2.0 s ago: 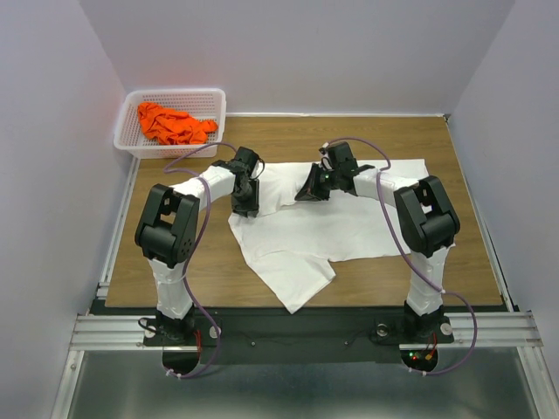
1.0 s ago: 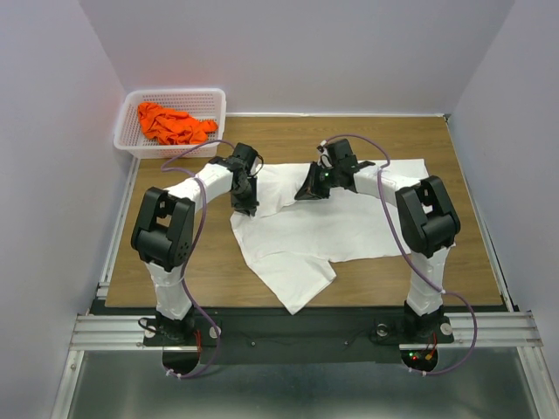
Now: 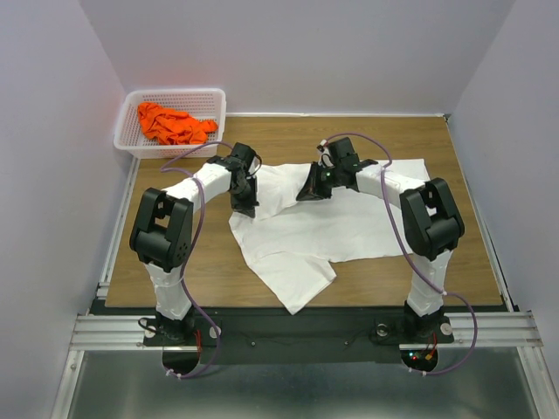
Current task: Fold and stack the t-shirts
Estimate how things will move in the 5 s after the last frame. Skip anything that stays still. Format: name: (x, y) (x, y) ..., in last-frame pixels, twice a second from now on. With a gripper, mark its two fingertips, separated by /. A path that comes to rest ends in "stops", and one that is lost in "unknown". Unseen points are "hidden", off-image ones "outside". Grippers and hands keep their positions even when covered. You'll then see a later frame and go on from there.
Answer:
robot's left gripper: (254, 216)/(254, 216) (251, 217)/(251, 217) (243, 220)/(262, 216) (243, 160)/(252, 157) (241, 173)/(248, 172) (237, 171)/(243, 169) (233, 169)/(251, 165) (241, 176)/(260, 173) (243, 182)/(261, 180) stops
robot's right gripper: (295, 200)/(295, 200) (299, 204)/(299, 204) (303, 199)/(310, 200) (374, 172)/(379, 174) (400, 172)/(404, 175) (415, 166)/(419, 169) (425, 164)/(431, 169) (428, 185)/(434, 193) (423, 181)/(428, 189) (439, 196)/(444, 206) (430, 178)/(434, 185)

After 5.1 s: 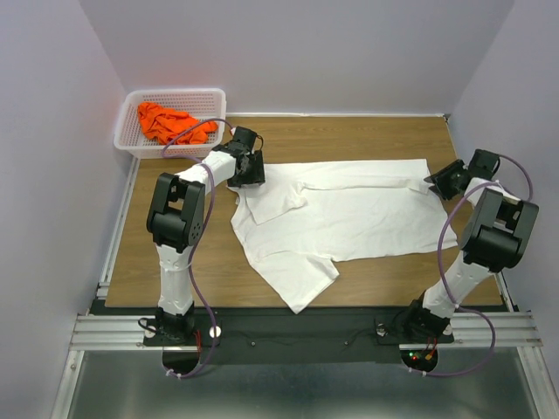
white t-shirt: (332, 218) (332, 218) (332, 218) (332, 218) (332, 218) (332, 218) (332, 218) (331, 214) (327, 190) stops
robot's left gripper: (242, 186)/(261, 184) (242, 187)/(260, 185) (242, 187)/(260, 185) (242, 188)/(260, 186) (241, 188)/(259, 186) (240, 188)/(259, 186) (249, 180)/(269, 181) (255, 193)/(274, 196) (250, 161)/(269, 161) (237, 147)/(260, 146) (217, 210)/(239, 205)
robot's right gripper: (425, 179)/(429, 186) (423, 185)/(427, 193) (422, 186)/(425, 192) (427, 191)/(427, 191) (437, 185)/(437, 185) (436, 193)/(438, 195) (391, 180)/(399, 184) (365, 205)/(373, 209) (358, 178)/(367, 182) (372, 166)/(392, 175) (396, 176)/(421, 190)

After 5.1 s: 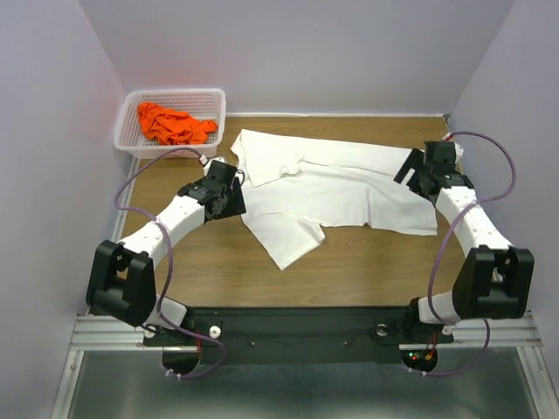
robot's left gripper: (217, 214)/(239, 210) (236, 227)/(251, 223) (241, 218)/(253, 214) (242, 219)/(249, 217) (247, 217)/(247, 217) stops
robot's right gripper: (401, 179)/(426, 193) (406, 202)/(431, 217) (408, 203)/(434, 218) (413, 212)/(438, 225) (429, 228)/(437, 234) (433, 227)/(439, 233) (434, 223)/(439, 227) (437, 226)/(442, 231) (430, 233)/(435, 237) (431, 231)/(436, 236) (434, 232)/(434, 232)

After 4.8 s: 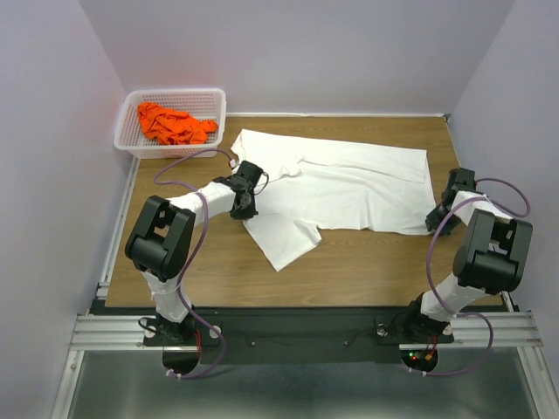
white t-shirt: (328, 190) (327, 196) (322, 200) (321, 202) (318, 193) (318, 190) stops
robot's left gripper: (246, 217)/(246, 217) (240, 218)/(240, 218) (231, 219)/(231, 219) (228, 209)/(228, 209) (229, 194)/(230, 194) (231, 186)/(232, 186) (233, 185)/(233, 185) (218, 183)/(242, 179) (226, 222)/(249, 219) (237, 236)/(252, 233) (249, 233)/(249, 233)
robot's right gripper: (432, 230)/(435, 233) (434, 242)/(434, 242) (433, 239)/(433, 239) (428, 241)/(428, 241) (427, 226)/(427, 226) (426, 220)/(426, 220) (428, 219)/(428, 219) (421, 207)/(429, 213) (345, 203)/(353, 207) (307, 213)/(314, 216) (292, 226)/(297, 229)

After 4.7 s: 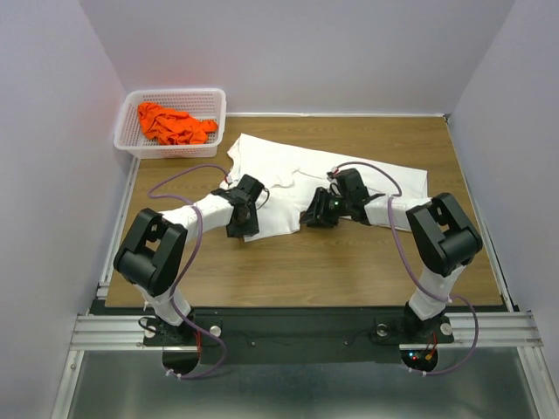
robot's left gripper: (240, 236)/(252, 234) (249, 233)/(249, 233) (252, 191)/(252, 191) (252, 167)/(252, 167) (263, 154)/(263, 154) (267, 148)/(267, 148) (265, 143)/(268, 143) (256, 141)/(278, 142) (230, 175)/(241, 174) (224, 191)/(232, 190) (233, 186)/(247, 183)
robot's right gripper: (298, 222)/(305, 225) (294, 227)/(295, 228) (287, 204)/(287, 204) (295, 191)/(295, 191) (301, 185)/(301, 185) (304, 178)/(304, 178) (321, 174)/(326, 177) (369, 187)/(380, 191) (404, 210)/(410, 215) (423, 205)/(428, 212) (398, 189)/(403, 194)

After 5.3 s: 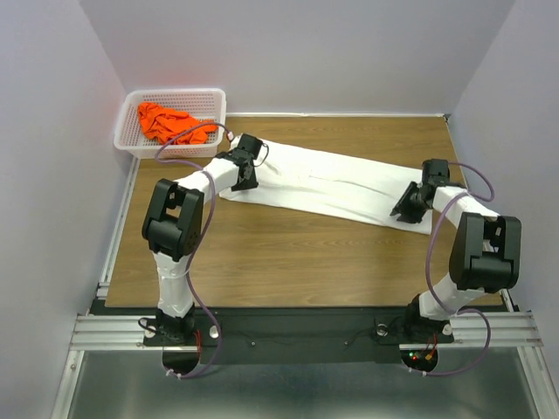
white t-shirt: (325, 183) (324, 184) (326, 184) (335, 185) (330, 203) (317, 210) (314, 210) (314, 210) (307, 201) (301, 194) (299, 191)
robot's left gripper: (240, 188)/(248, 187) (235, 193)/(242, 192) (234, 190)/(254, 187) (254, 190)/(273, 187) (263, 164)/(281, 163) (259, 145)/(279, 147) (257, 128)/(278, 127) (279, 191)/(295, 192) (275, 174)/(290, 175) (254, 170)/(275, 169) (261, 233)/(284, 231)
robot's right gripper: (391, 214)/(396, 218) (409, 223)/(415, 229) (388, 203)/(395, 207) (371, 219)/(378, 221) (326, 254)/(335, 255) (288, 261)/(298, 260) (331, 231)/(339, 230) (339, 255)/(346, 254) (332, 258)/(339, 257) (321, 233)/(333, 233) (348, 243)/(362, 245)

